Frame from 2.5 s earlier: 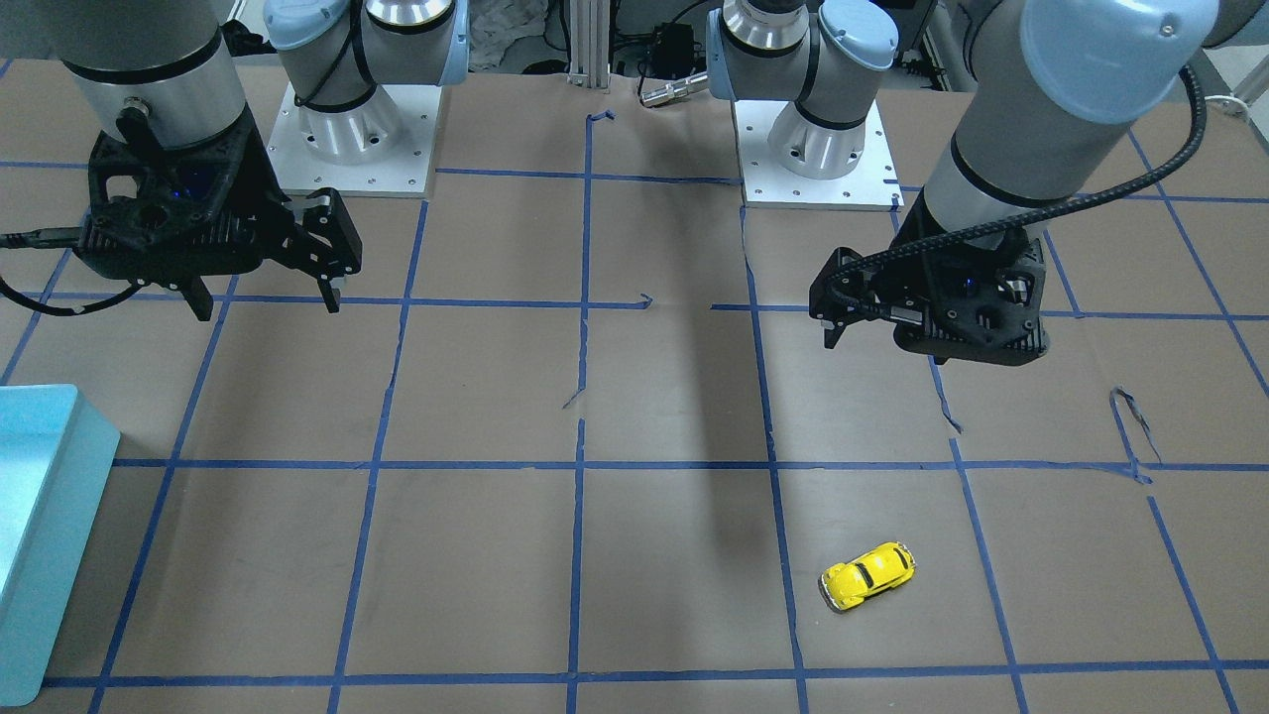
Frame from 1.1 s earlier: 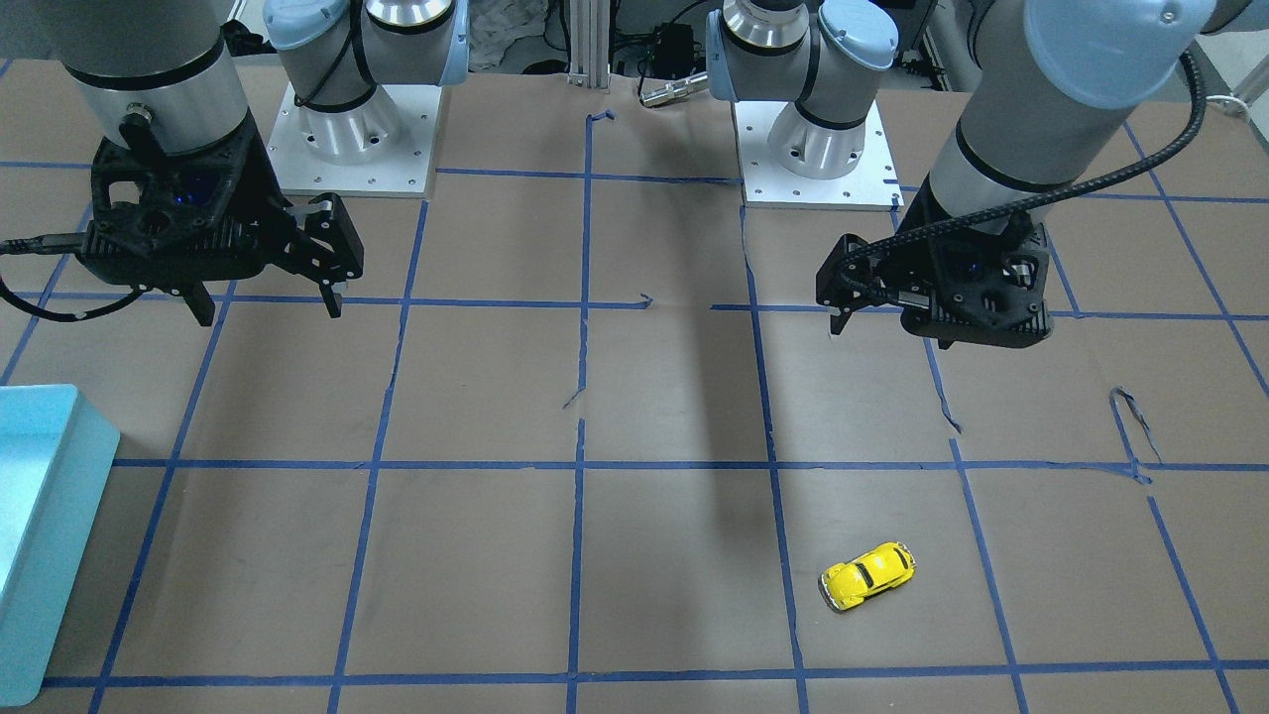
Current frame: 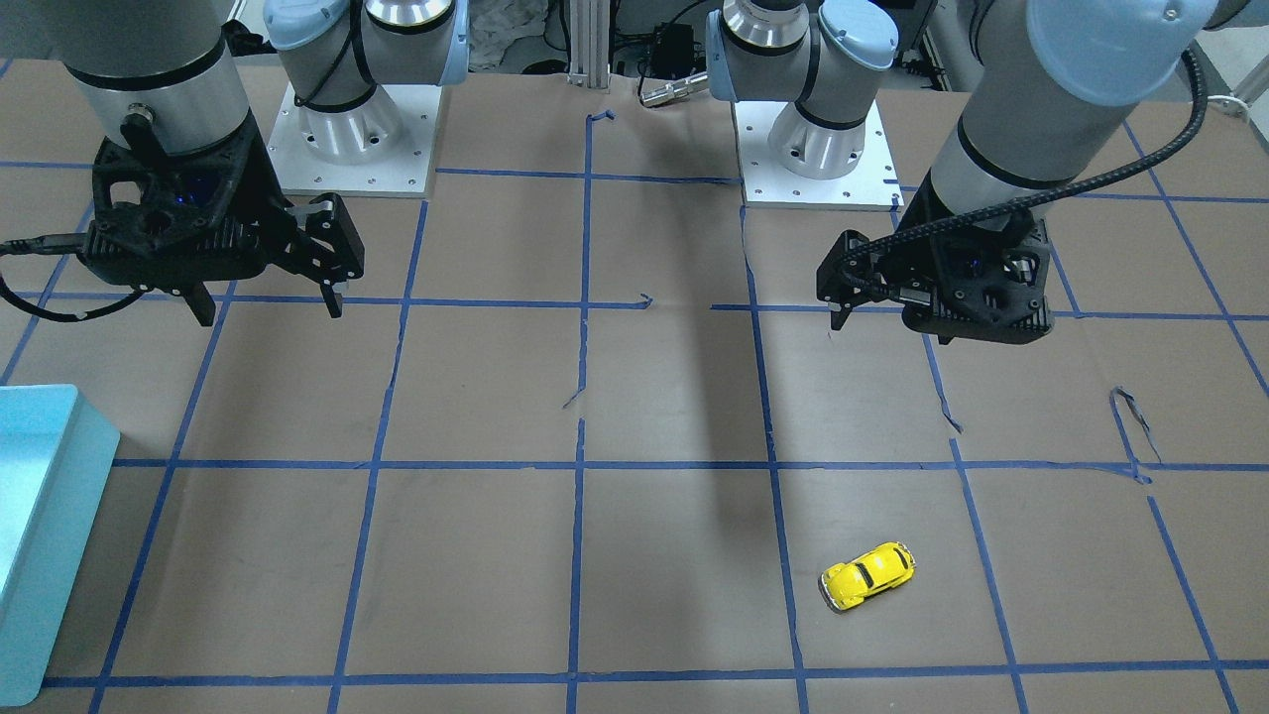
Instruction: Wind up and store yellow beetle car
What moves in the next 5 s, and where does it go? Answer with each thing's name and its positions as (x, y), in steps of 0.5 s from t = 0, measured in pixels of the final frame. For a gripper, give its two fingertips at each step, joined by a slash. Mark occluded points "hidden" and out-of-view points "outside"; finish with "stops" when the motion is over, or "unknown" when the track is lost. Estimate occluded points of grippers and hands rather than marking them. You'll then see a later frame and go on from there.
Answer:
yellow beetle toy car: (866, 575) (866, 575) (866, 575) (866, 575) (866, 575) (866, 575) (866, 575) (866, 579) (865, 583) (865, 588) (817, 583)
robot's left gripper: (929, 339)/(833, 326) (929, 341)/(834, 332) (939, 351)/(852, 370) (935, 405)/(883, 458) (905, 438)/(905, 513) (869, 494)/(902, 571) (848, 529)/(888, 601) (838, 533)/(877, 602) (835, 538)/(869, 599) (847, 569)/(866, 603) (797, 576)/(814, 612)

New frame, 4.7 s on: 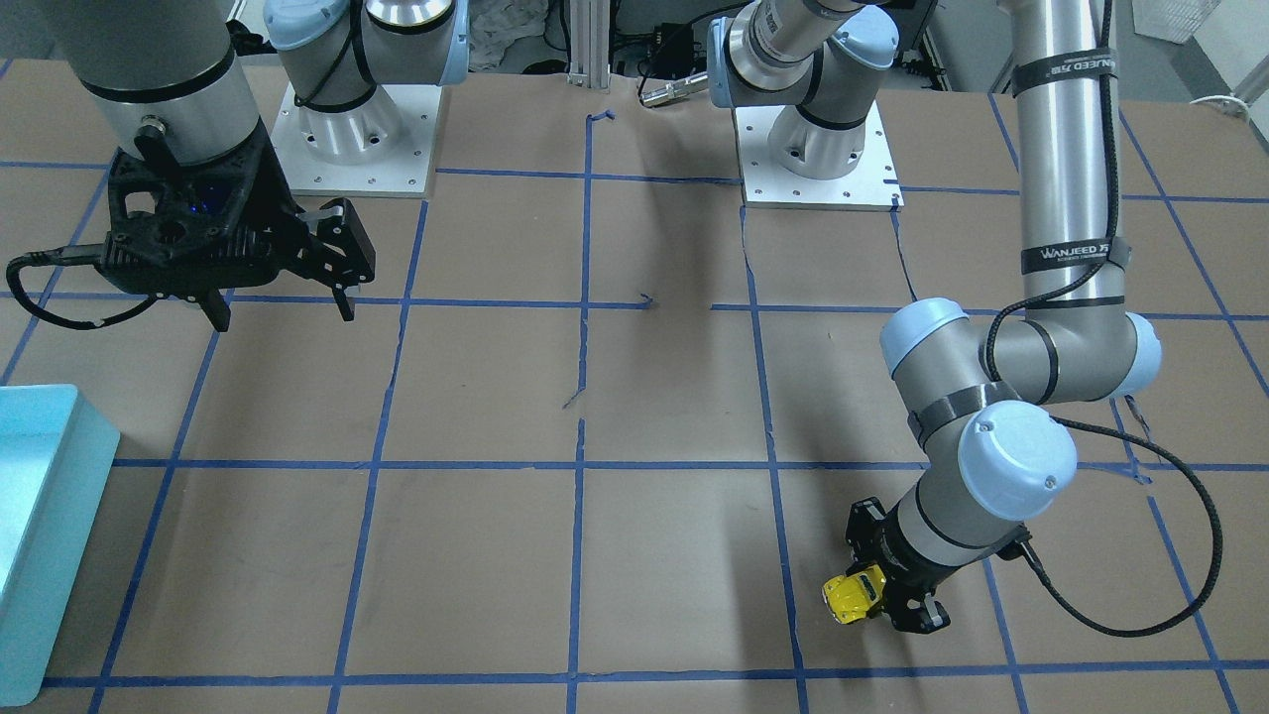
yellow beetle toy car: (865, 589) (797, 581) (778, 578) (794, 578) (809, 579) (840, 580) (886, 581) (918, 580) (825, 571) (555, 551) (286, 531)
robot's left gripper: (845, 575)/(863, 610) (773, 572)/(788, 609) (755, 555)/(757, 592) (760, 554)/(761, 590) (784, 561)/(786, 597) (829, 567)/(834, 603) (873, 570)/(878, 605) (911, 567)/(916, 602) (921, 560)/(930, 612) (952, 550)/(962, 622) (1070, 491)/(1046, 565)

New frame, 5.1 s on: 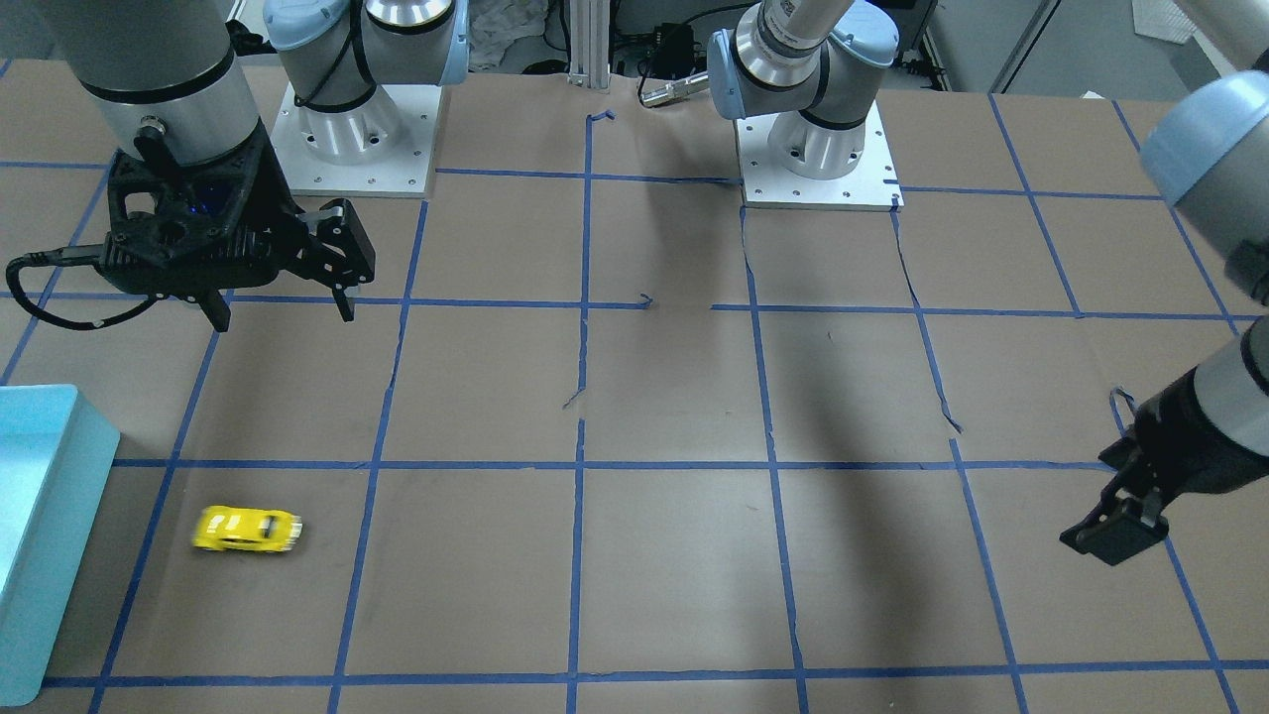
yellow beetle toy car: (246, 528) (207, 518) (180, 512) (180, 512) (180, 512) (180, 512) (180, 512) (180, 512) (178, 511) (157, 509) (145, 508)
robot's left gripper: (1090, 474)/(1058, 548) (1174, 380)/(1104, 446) (1098, 356)/(1002, 400) (972, 360)/(867, 365) (956, 357)/(855, 353) (957, 356)/(855, 350) (959, 358)/(858, 352) (962, 358)/(861, 352) (969, 359)/(867, 354) (972, 358)/(870, 354) (979, 356)/(877, 353)
robot's right gripper: (347, 316)/(234, 325) (347, 316)/(234, 325) (345, 317)/(232, 327) (320, 351)/(210, 386) (230, 413)/(149, 483) (177, 450)/(142, 533) (188, 446)/(179, 522) (181, 450)/(174, 524) (183, 466)/(177, 537) (177, 488)/(173, 523) (103, 486)/(93, 525)

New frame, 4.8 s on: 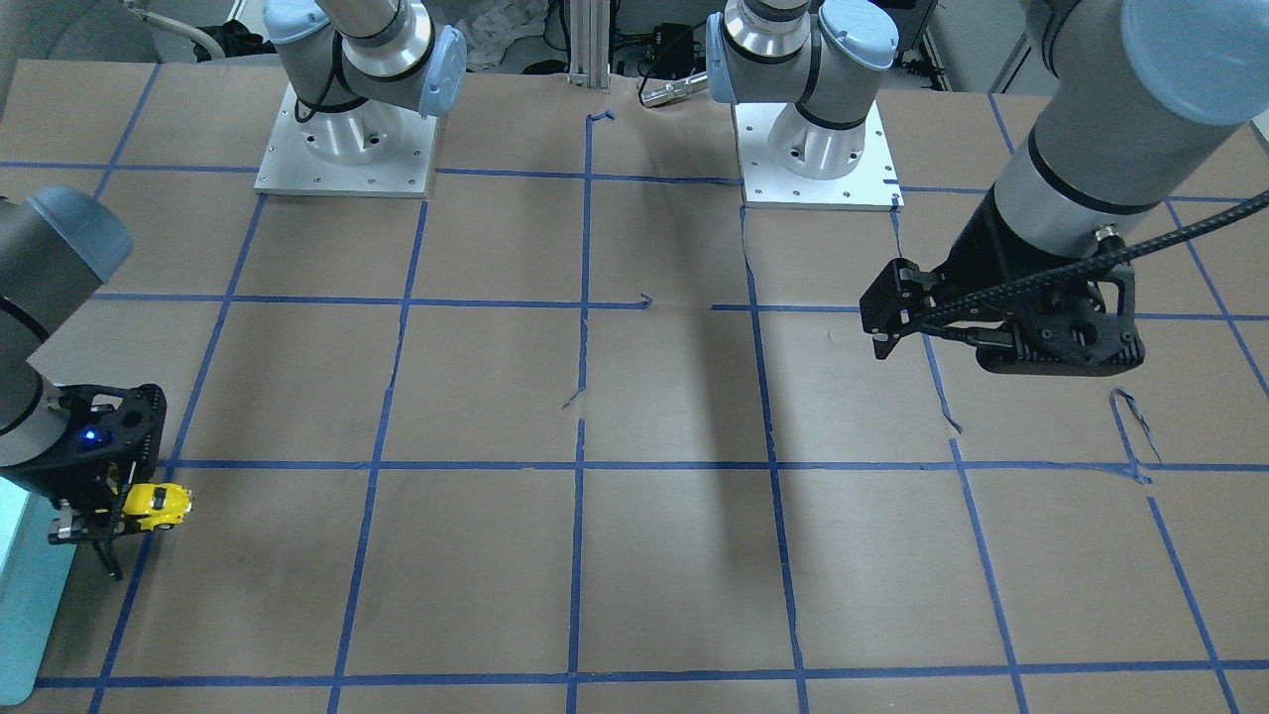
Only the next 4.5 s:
yellow beetle toy car: (145, 508) hidden hidden hidden (4, 496) (6, 507) stops
robot's right gripper: (143, 488)/(136, 525) (28, 491)/(12, 533) outside outside outside outside (23, 430)/outside (242, 381)/(160, 456) (407, 315)/(311, 356) (394, 290)/(290, 312)

